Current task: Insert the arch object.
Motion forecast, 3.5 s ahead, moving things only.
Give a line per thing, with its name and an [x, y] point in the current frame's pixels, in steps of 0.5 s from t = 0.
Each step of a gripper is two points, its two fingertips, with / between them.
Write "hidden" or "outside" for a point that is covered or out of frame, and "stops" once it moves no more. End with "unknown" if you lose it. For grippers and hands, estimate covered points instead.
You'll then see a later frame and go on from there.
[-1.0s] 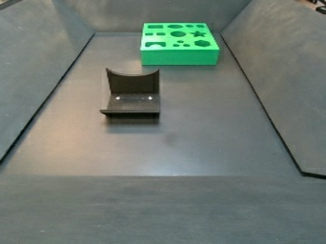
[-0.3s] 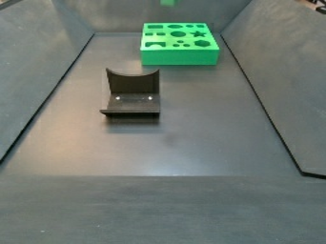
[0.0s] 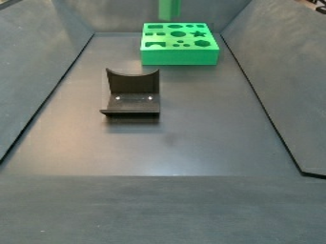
green arch block: [170, 3] [166, 18] [163, 25] [160, 27] [156, 26] [150, 25] [151, 27] [158, 30]
robot gripper: outside [166, 26]/[164, 23] [164, 28]/[162, 25] [160, 30]/[160, 27] [156, 30]/[156, 27] [150, 28]/[151, 25] [151, 30]/[151, 27] [158, 32]/[158, 29]

